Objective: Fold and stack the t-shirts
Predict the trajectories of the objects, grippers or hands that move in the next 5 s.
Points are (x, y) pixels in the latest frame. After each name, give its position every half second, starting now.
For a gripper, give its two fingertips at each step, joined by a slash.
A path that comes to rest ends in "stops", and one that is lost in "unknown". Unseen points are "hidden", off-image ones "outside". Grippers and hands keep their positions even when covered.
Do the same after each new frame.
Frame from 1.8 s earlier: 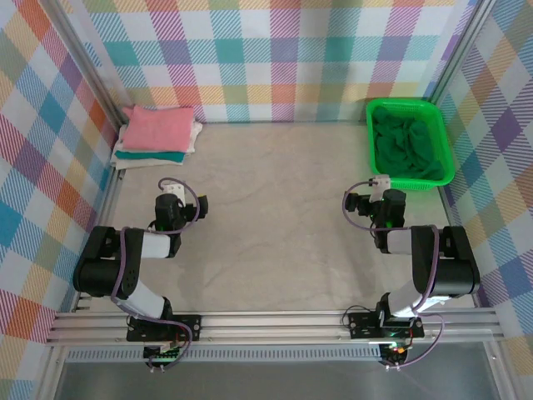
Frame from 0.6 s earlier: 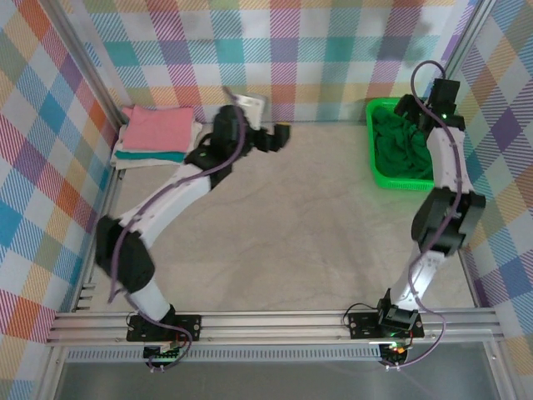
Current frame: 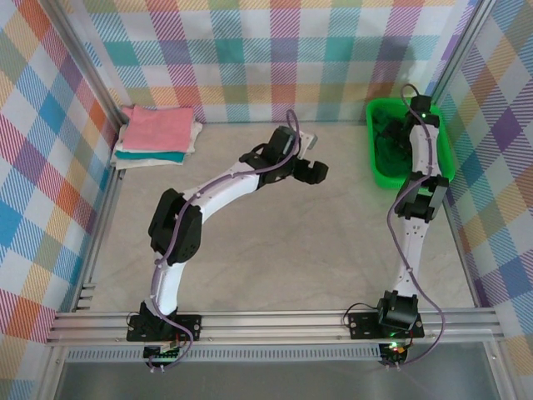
green t-shirt: (404, 148) (404, 148) (398, 111) (358, 110) (321, 171) (289, 219) (279, 219) (270, 218) (265, 218) (264, 212) (262, 203)
robot's left gripper: (301, 160)/(324, 171) (288, 167)/(312, 177) (270, 155)/(296, 166) (225, 157)/(256, 166) (209, 173)/(239, 176) (230, 209)/(255, 211) (240, 216)/(243, 216) (218, 193)/(218, 193) (215, 196)/(215, 196) (192, 185)/(193, 185) (162, 159)/(162, 159)
robot's right gripper: (387, 137)/(405, 149) (391, 142)/(391, 142) (414, 73)/(415, 73) (339, 40)/(340, 40) (301, 118)/(320, 118) (326, 173)/(343, 177) (327, 188)/(343, 194) (324, 205)/(336, 211) (303, 221)/(309, 224) (325, 201)/(325, 201) (354, 156)/(355, 156)

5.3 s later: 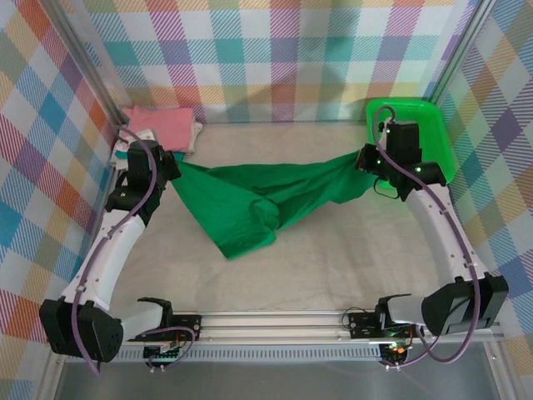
green t-shirt: (261, 198) (264, 187) (281, 191) (293, 171) (290, 192) (288, 193) (288, 193) (288, 193) (286, 193) (289, 192) (287, 195)
robot's left gripper: (161, 157)/(162, 157) (120, 133)/(120, 133) (169, 118)/(169, 118) (167, 146)/(168, 146) (177, 150)/(190, 146) (247, 209)/(256, 211) (264, 234)/(278, 239) (260, 240)/(274, 244) (259, 227)/(259, 227) (248, 201)/(249, 201) (187, 173)/(187, 173)
robot's right gripper: (364, 155)/(365, 155) (397, 140)/(398, 141) (394, 115)/(394, 115) (395, 117)/(395, 117) (376, 126)/(377, 126) (364, 136)/(365, 136) (364, 137)/(364, 137) (362, 138)/(363, 138) (362, 145)/(363, 146) (368, 150)/(368, 151) (398, 157)/(399, 157)

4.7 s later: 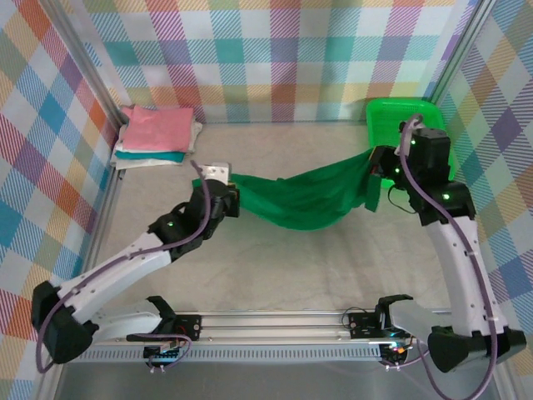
green t-shirt: (295, 193) (282, 197) (284, 201) (289, 193) (289, 192) (281, 202) (276, 210) stops
robot's left gripper: (229, 185)/(230, 185) (154, 161)/(154, 161) (163, 102)/(164, 102) (166, 149)/(189, 146) (206, 207)/(214, 206) (199, 226)/(201, 225) (181, 230)/(186, 227) (201, 225)/(205, 224) stops
robot's right gripper: (377, 151)/(377, 152) (420, 160)/(421, 161) (367, 71)/(372, 73) (343, 105)/(360, 115) (333, 205)/(335, 205) (318, 220)/(319, 220) (296, 238)/(303, 239) (316, 178)/(325, 182) (318, 164)/(326, 171) (315, 167)/(322, 177) (315, 166)/(319, 172)

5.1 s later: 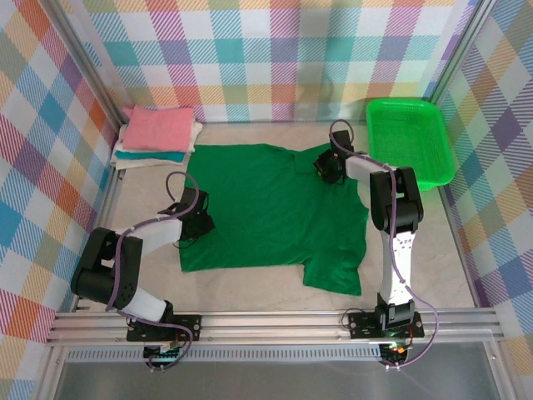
robot's left gripper: (201, 227)/(205, 225) (201, 227)/(204, 225) (199, 227)/(203, 225) (199, 227)/(203, 225) (199, 227)/(203, 226) (199, 227)/(203, 226) (197, 228)/(201, 226) (190, 227)/(199, 223) (177, 256)/(188, 248) (182, 271)/(193, 262) (186, 255)/(186, 255)
robot's right gripper: (316, 166)/(319, 171) (319, 162)/(323, 167) (322, 148)/(322, 149) (317, 168)/(322, 174) (315, 159)/(319, 165) (317, 149)/(317, 150) (306, 117)/(312, 122) (314, 121)/(323, 126) (337, 224)/(349, 229) (346, 249)/(360, 257) (352, 274)/(365, 286)

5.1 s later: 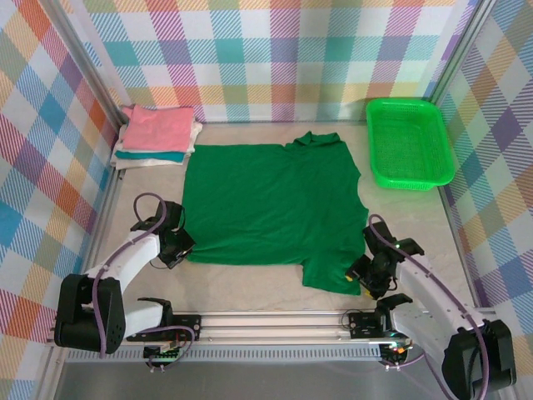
green t-shirt: (277, 209) (277, 209) (277, 209) (277, 209) (277, 209) (276, 208) (275, 204) (274, 201) (274, 196) (274, 192) (274, 189)
robot's left gripper: (186, 254)/(186, 254) (187, 251)/(187, 251) (190, 249)/(190, 249) (193, 246)/(193, 246) (192, 245)/(192, 244) (190, 252)/(190, 252) (187, 260)/(187, 259) (187, 243)/(187, 243) (187, 233)/(187, 233) (183, 224)/(183, 224) (184, 213)/(184, 213)
robot's right gripper: (351, 279)/(364, 291) (349, 282)/(360, 292) (350, 287)/(360, 300) (355, 287)/(361, 298) (359, 292)/(360, 293) (363, 272)/(363, 273) (367, 257)/(368, 257) (364, 231)/(365, 232) (357, 213)/(357, 213) (358, 200)/(358, 200) (358, 189)/(359, 190)

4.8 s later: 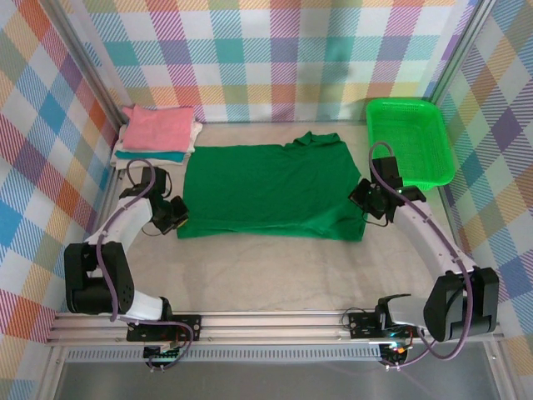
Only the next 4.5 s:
robot's left gripper: (183, 221)/(183, 220) (178, 197)/(187, 191) (189, 215)/(199, 210) (195, 228)/(203, 223) (193, 228)/(202, 223) (193, 228)/(202, 223) (193, 227)/(202, 223) (192, 227)/(201, 223) (192, 227)/(200, 223) (189, 225)/(197, 220)
robot's right gripper: (359, 198)/(359, 198) (353, 162)/(359, 167) (332, 194)/(339, 199) (326, 206)/(334, 213) (325, 207)/(332, 213) (329, 206)/(330, 206) (330, 183)/(331, 184) (321, 166)/(328, 171) (328, 185)/(336, 191) (341, 208)/(348, 213)

